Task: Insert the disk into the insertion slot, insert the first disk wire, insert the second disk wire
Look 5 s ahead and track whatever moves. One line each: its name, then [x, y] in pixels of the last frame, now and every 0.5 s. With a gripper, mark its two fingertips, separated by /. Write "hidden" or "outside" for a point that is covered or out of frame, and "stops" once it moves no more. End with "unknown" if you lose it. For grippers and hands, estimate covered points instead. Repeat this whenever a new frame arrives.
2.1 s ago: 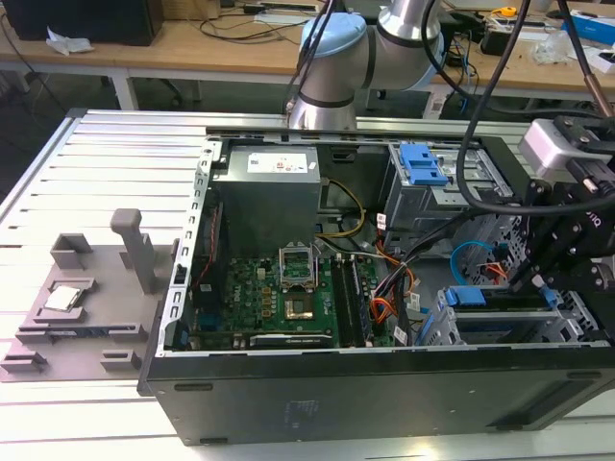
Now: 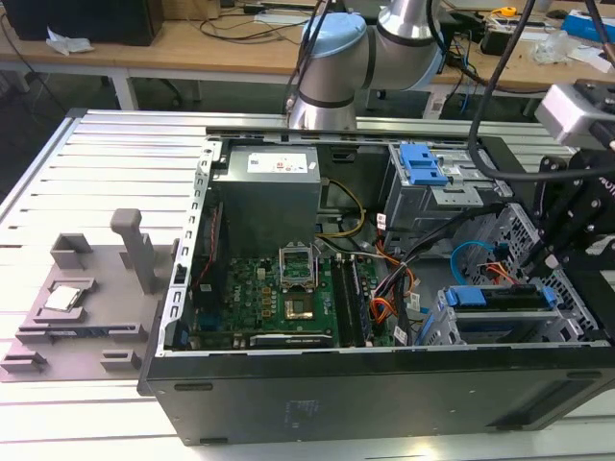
gripper: [526, 263]/[532, 274] [534, 258]/[534, 258] [535, 256]/[535, 257] [535, 256]/[535, 257] [533, 256]/[533, 257] [524, 256]/[524, 257] [523, 256]/[524, 257] [520, 251]/[526, 262] [516, 242]/[530, 269] [508, 231]/[522, 256] [490, 235]/[503, 260]

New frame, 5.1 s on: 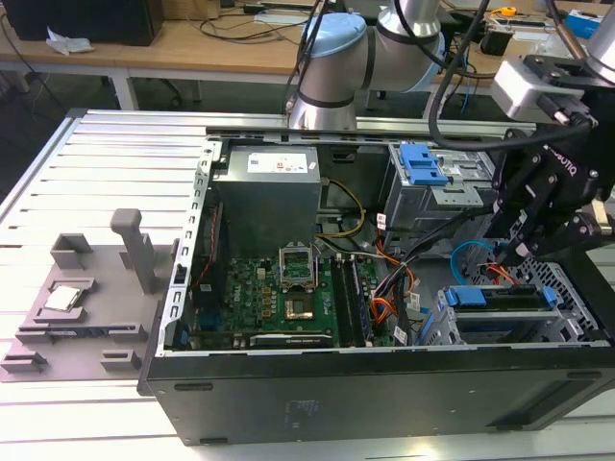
blue SATA data cable: [475, 254] [475, 253] [476, 252] [477, 252] [478, 255] [479, 259] [480, 264] stops
gripper: [489, 236]/[503, 261] [489, 238]/[503, 263] [494, 248]/[497, 254] [494, 248]/[497, 254] [495, 250]/[498, 255] [501, 262]/[504, 267] [504, 270]/[507, 275] [504, 272]/[507, 277] [503, 274]/[506, 280] stops

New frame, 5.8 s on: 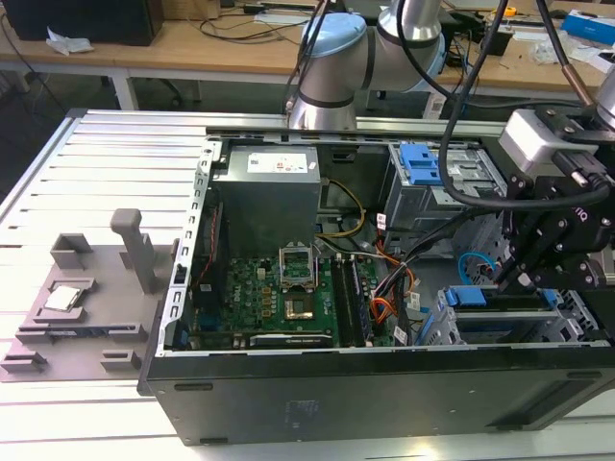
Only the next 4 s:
gripper: [502, 281]/[505, 286] [502, 280]/[505, 285] [503, 279]/[506, 284] [503, 280]/[506, 285] [502, 281]/[505, 287] [502, 283]/[505, 288] [501, 285]/[504, 290] [504, 273]/[511, 285] [512, 264]/[515, 270]

